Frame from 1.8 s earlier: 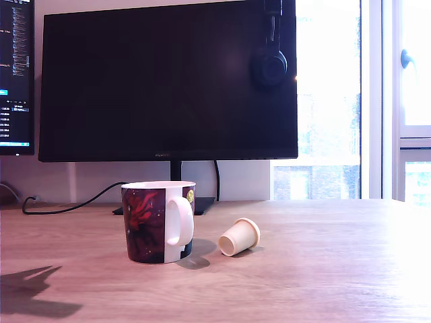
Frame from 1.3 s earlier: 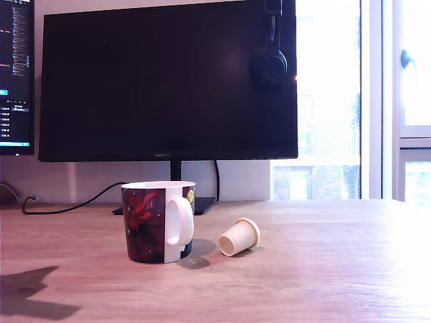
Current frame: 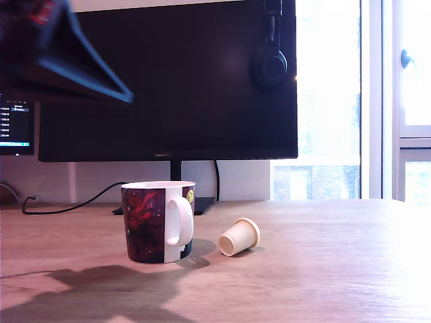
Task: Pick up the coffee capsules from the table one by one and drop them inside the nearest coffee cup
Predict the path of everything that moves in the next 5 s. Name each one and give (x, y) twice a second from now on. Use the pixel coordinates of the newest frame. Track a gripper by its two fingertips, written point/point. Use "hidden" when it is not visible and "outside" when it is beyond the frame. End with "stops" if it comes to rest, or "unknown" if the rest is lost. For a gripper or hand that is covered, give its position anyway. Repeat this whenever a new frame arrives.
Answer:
cream coffee capsule: (240, 237) (240, 237) (240, 237) (240, 237) (240, 237) (240, 237) (240, 237) (240, 237) (240, 237) (251, 242) (277, 253)
gripper: (126, 100)/(126, 100) (168, 145)/(168, 145) (216, 147)/(216, 147) (253, 148)/(253, 148) (261, 177)/(261, 177) (264, 204)/(264, 204) (240, 213)/(240, 213) (240, 216)/(240, 216) (244, 218)/(244, 218) (240, 243)/(240, 243) (265, 257)/(265, 258)

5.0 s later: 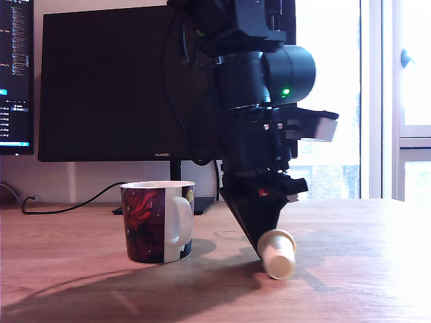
cream coffee capsule: (277, 253) (293, 260) (307, 268) (321, 276) (323, 278) (313, 278) (318, 278) stops
gripper: (265, 257)/(265, 258) (280, 264)/(280, 264) (297, 275)/(297, 275) (309, 278)/(309, 278) (300, 221)/(300, 221) (324, 109)/(325, 109) (298, 80)/(298, 80) (266, 94)/(267, 94) (261, 149)/(261, 149) (271, 169)/(271, 169) (271, 178)/(271, 178)

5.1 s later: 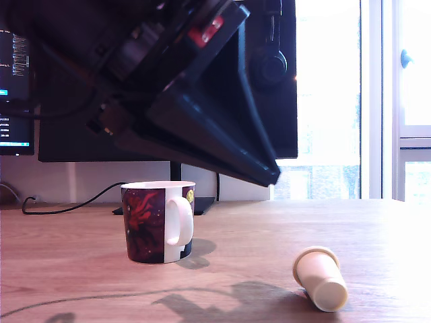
cream coffee capsule: (320, 278) (319, 278) (319, 278) (319, 278) (319, 278) (318, 278) (320, 277) (324, 278) (301, 224) (278, 170) (250, 137)
gripper: (271, 178)/(274, 177) (271, 151)/(329, 113) (255, 215)/(353, 171) (267, 270)/(372, 246) (287, 285)/(383, 269) (297, 284)/(356, 274) (307, 287)/(338, 282) (305, 285)/(335, 286) (301, 230)/(328, 235) (284, 155)/(307, 156) (232, 142)/(249, 142)

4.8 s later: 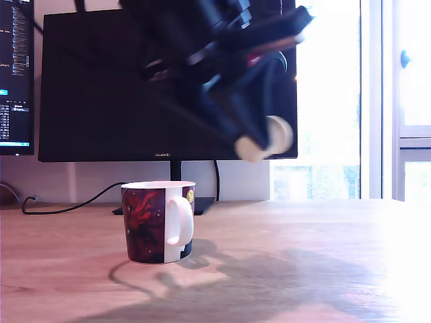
cream coffee capsule: (265, 138) (209, 131) (155, 136) (142, 146) (150, 151) (157, 157) (155, 166) (154, 169) hidden hidden hidden
dark purple coffee capsule: hidden hidden hidden hidden hidden hidden hidden hidden hidden (121, 260) (109, 258)
gripper: (249, 145)/(268, 145) (188, 139)/(203, 138) (139, 143)/(151, 141) (124, 152)/(135, 151) (124, 170)/(135, 169) (141, 169)/(152, 169) (144, 169)/(154, 169) (138, 174)/(148, 174) (137, 171)/(160, 170) (128, 163)/(151, 161) (104, 114)/(106, 114)

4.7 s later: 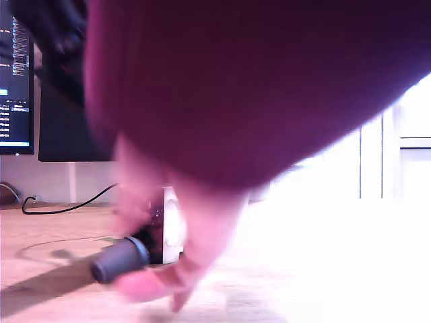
dark purple coffee capsule: (121, 260) (101, 257) (81, 253) (76, 252) (74, 253) stops
gripper: (118, 134)/(133, 131) (96, 66)/(96, 66) (88, 117)/(88, 117) (76, 148)/(77, 148) (38, 162)/(39, 162) (6, 167)/(11, 165) outside/(31, 156) (4, 197)/(61, 175) (30, 233)/(93, 217) (56, 260)/(117, 245) (55, 264)/(114, 245)

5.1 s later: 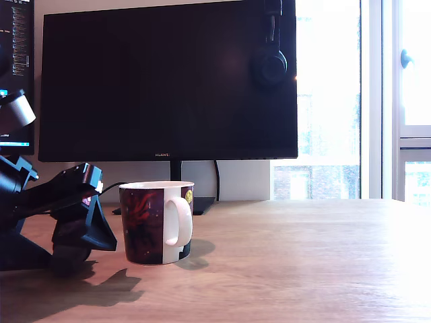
dark purple coffee capsule: (71, 254) (82, 253) (86, 248) (93, 229) (101, 168) (112, 136) (141, 134) (161, 151) (153, 167) hidden hidden
gripper: (55, 265)/(114, 245) (68, 263)/(96, 254) (92, 254)/(109, 248) (84, 237)/(98, 236) (93, 167)/(106, 163) (95, 157)/(108, 152) (134, 140)/(146, 135) (159, 156)/(172, 153) (141, 172)/(153, 171) (140, 173)/(153, 171) (137, 173)/(161, 169)

